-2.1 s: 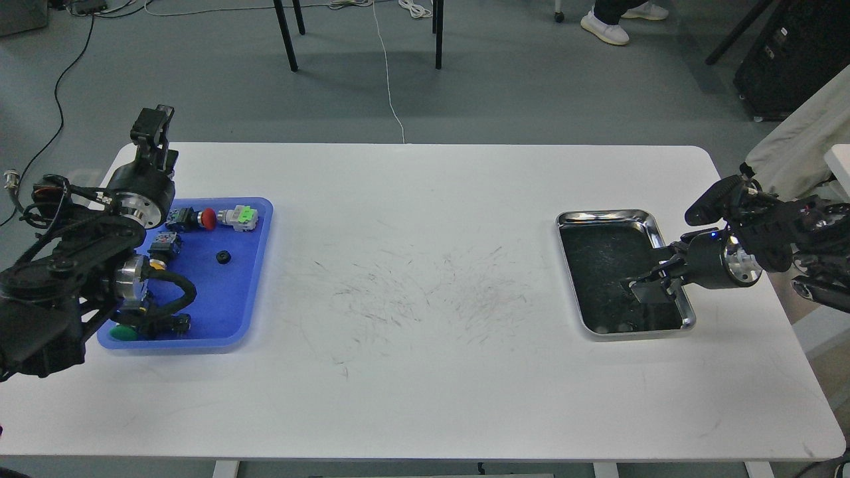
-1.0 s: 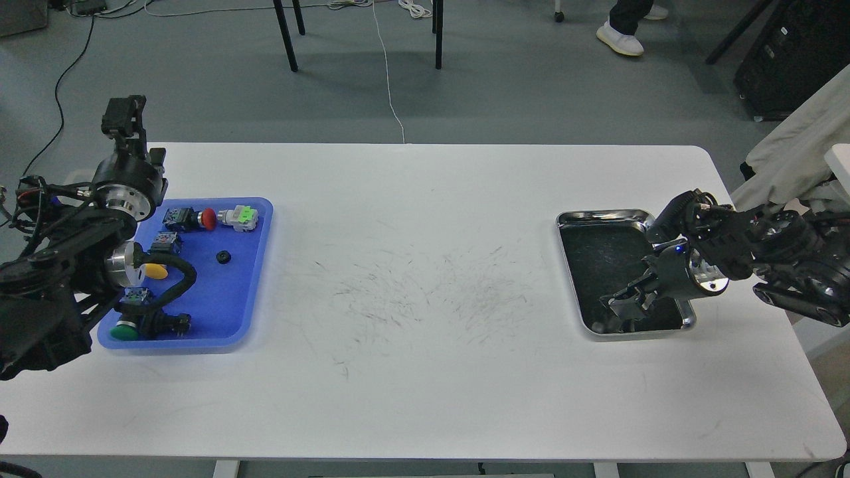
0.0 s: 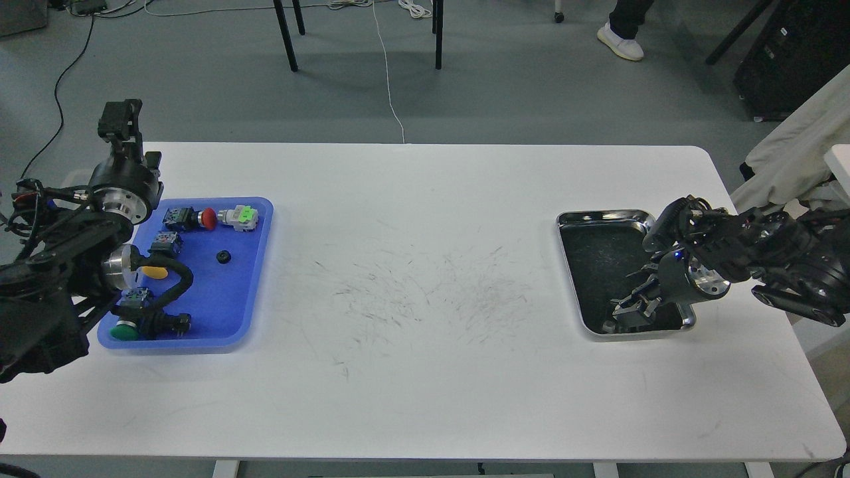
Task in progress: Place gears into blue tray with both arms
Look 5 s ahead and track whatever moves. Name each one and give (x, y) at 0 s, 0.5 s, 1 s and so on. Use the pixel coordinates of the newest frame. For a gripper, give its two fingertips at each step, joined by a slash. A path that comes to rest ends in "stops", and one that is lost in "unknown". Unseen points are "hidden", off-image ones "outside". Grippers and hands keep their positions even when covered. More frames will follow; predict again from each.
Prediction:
small black gear: (608, 325) (603, 325) (604, 327) (602, 328) (601, 328) (601, 325) (606, 325) (617, 325) (616, 321) (612, 307) (569, 198)
robot's left gripper: (134, 103)/(155, 150) (136, 103)/(157, 150) (132, 82)/(167, 130) (167, 76)/(203, 126) (177, 77)/(213, 127) (179, 78)/(214, 128) (177, 84)/(211, 134) (176, 87)/(210, 136) (177, 87)/(210, 136) (178, 88)/(211, 137) (182, 80)/(215, 130)
robot's right gripper: (617, 311)/(635, 286) (616, 304)/(635, 278) (618, 307)/(637, 280) (615, 307)/(633, 280) (611, 312)/(629, 286) (615, 302)/(633, 276) (620, 304)/(634, 284) (630, 308)/(642, 291) (630, 302)/(637, 292) (631, 282)/(632, 281) (577, 197)/(578, 197)

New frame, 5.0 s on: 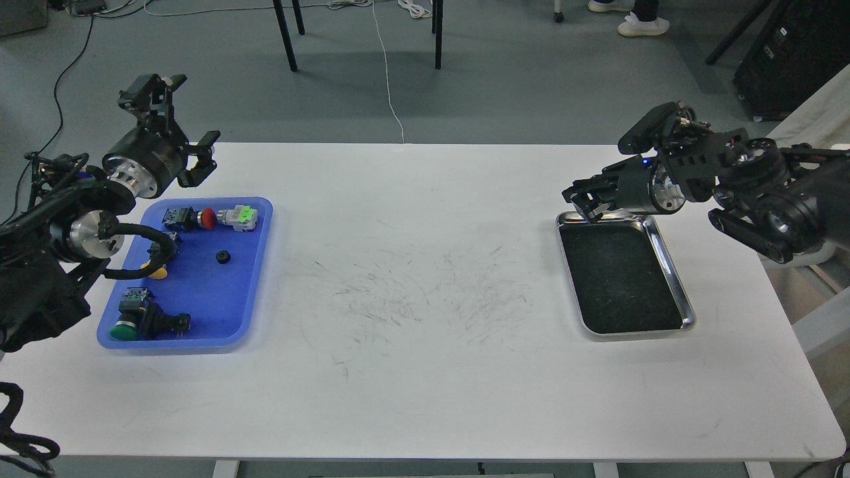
small black gear: (568, 195) (477, 178) (419, 229) (386, 269) (403, 281) (415, 287) (409, 277) (392, 283) (385, 296) (386, 309) (386, 304)
robot's left gripper: (182, 80)/(215, 130) (188, 80)/(222, 130) (184, 77)/(221, 126) (178, 74)/(215, 124) (175, 75)/(212, 124) (164, 73)/(201, 123) (158, 71)/(196, 122) (150, 70)/(189, 120) (140, 67)/(180, 118) (134, 65)/(175, 117) (129, 65)/(170, 116)
robot's right gripper: (575, 196)/(576, 196) (474, 182)/(475, 182) (417, 232)/(418, 231) (386, 270)/(386, 270) (402, 284)/(403, 283) (418, 291)/(419, 289) (412, 278)/(413, 277) (395, 286)/(396, 285) (385, 298)/(386, 296) (389, 312)/(390, 309) (392, 320)/(393, 317)

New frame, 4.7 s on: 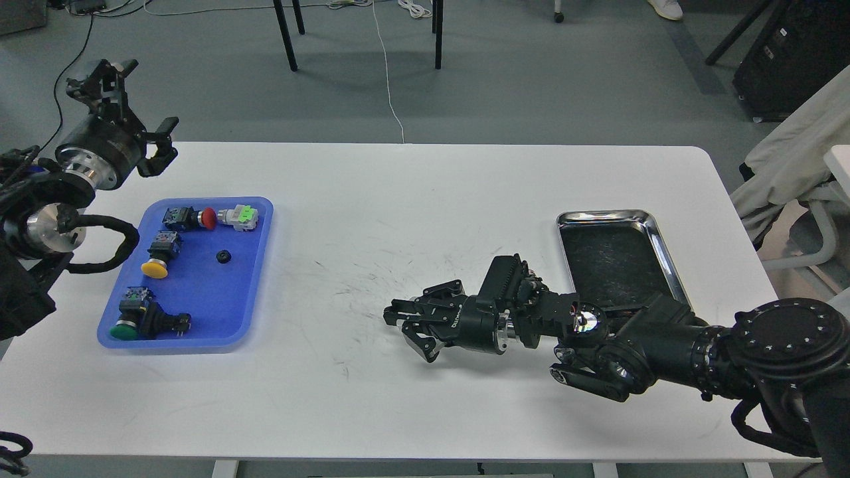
small black gear: (389, 316) (383, 292) (383, 284) (391, 294) (396, 305) (390, 305) (383, 296) stops
robot's left gripper: (134, 65)/(174, 117) (128, 63)/(169, 115) (119, 62)/(159, 115) (116, 59)/(157, 112) (110, 56)/(152, 109) (110, 56)/(152, 109) (107, 55)/(149, 108) (102, 54)/(145, 107) (104, 49)/(153, 100) (199, 107)/(231, 156) (168, 119)/(200, 167)
robot's right gripper: (391, 318)/(393, 315) (388, 308)/(390, 305) (384, 291)/(386, 288) (391, 297)/(393, 295) (398, 310)/(401, 307) (391, 321)/(409, 302) (390, 290)/(411, 270) (415, 156)/(442, 157) (577, 57)/(590, 94) (696, 49)/(688, 97) (718, 70)/(704, 118)

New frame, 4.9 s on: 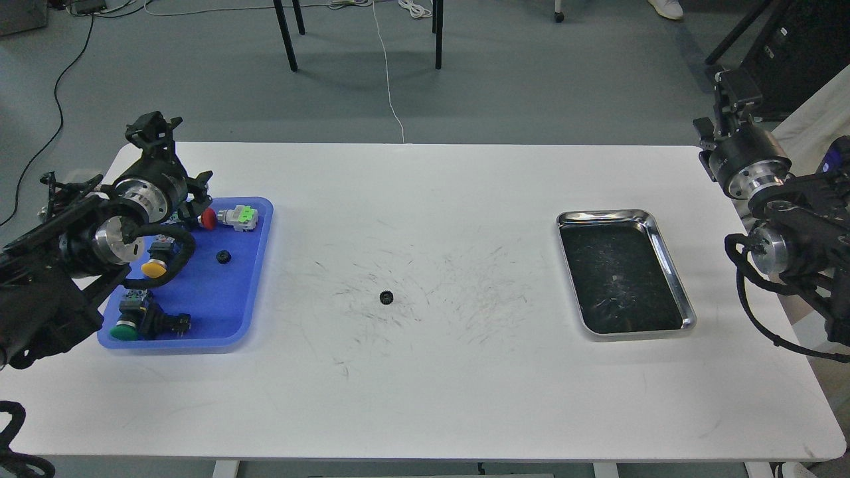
robot's left gripper: (177, 123)/(207, 170) (171, 112)/(199, 163) (214, 56)/(203, 108) (209, 2)/(202, 53) outside/(180, 45) (236, 25)/(226, 71) (302, 45)/(273, 73) (361, 144)/(321, 126) (392, 234)/(368, 188) (419, 273)/(406, 227) (402, 304)/(390, 263)
robot's right gripper: (715, 71)/(702, 118) (715, 75)/(701, 123) (715, 84)/(700, 131) (711, 94)/(698, 140) (704, 100)/(692, 146) (699, 102)/(687, 148) (698, 105)/(686, 150) (693, 109)/(681, 154) stops

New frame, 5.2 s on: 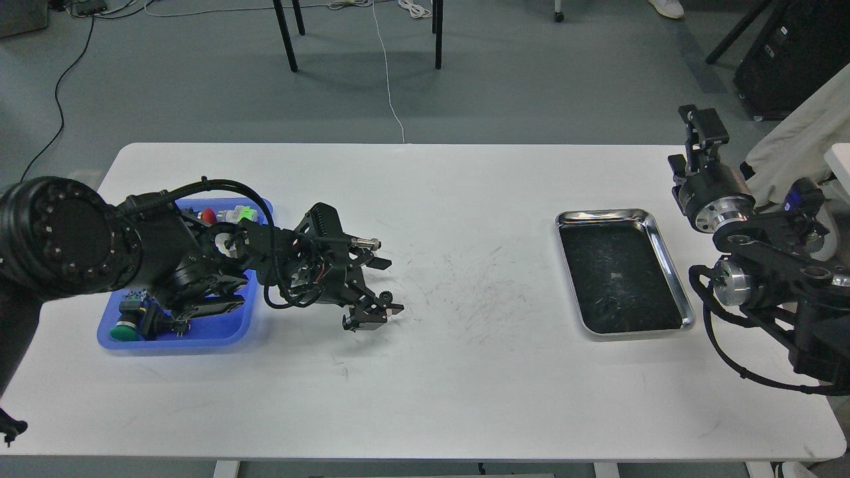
small black gear: (386, 297) (386, 297) (386, 297) (386, 297) (386, 296) (390, 301) (387, 299) (316, 226) (232, 236) (209, 275) (199, 282)
robot's left gripper: (402, 307)/(390, 268) (396, 308)/(385, 275) (391, 304)/(382, 278) (390, 306)/(382, 285) (391, 300)/(385, 285) (395, 303)/(392, 294) (390, 298)/(388, 293) (316, 222)/(313, 218) (238, 234)/(234, 231) (203, 277)/(199, 274) (202, 282)/(194, 277)
robot's right gripper: (688, 109)/(676, 154) (688, 112)/(677, 157) (686, 114)/(676, 159) (687, 119)/(677, 164) (686, 124)/(677, 167) (686, 126)/(677, 170) (686, 128)/(677, 171) (681, 129)/(672, 172) (674, 130)/(665, 173) stops

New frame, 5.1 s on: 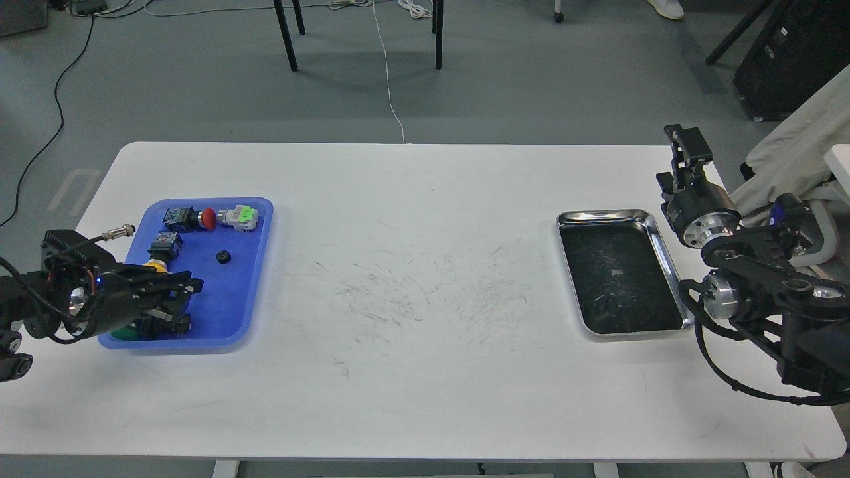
small black gear: (197, 284) (218, 282) (235, 276) (227, 278) (215, 282) (208, 284) stops
robot's left gripper: (204, 284)/(191, 276) (202, 269)/(180, 258) (163, 184)/(132, 184) (60, 69)/(57, 110) (87, 51)/(111, 104) (116, 39)/(149, 94) (141, 42)/(186, 97) (177, 69)/(214, 123) (179, 79)/(216, 131) (178, 83)/(214, 135) unknown
robot's right gripper: (673, 129)/(664, 172) (673, 129)/(664, 172) (673, 129)/(664, 172) (673, 127)/(664, 170) (673, 123)/(664, 167) (678, 117)/(670, 161) (692, 98)/(680, 144) (701, 82)/(670, 132) (696, 60)/(656, 110) (671, 58)/(632, 108) unknown

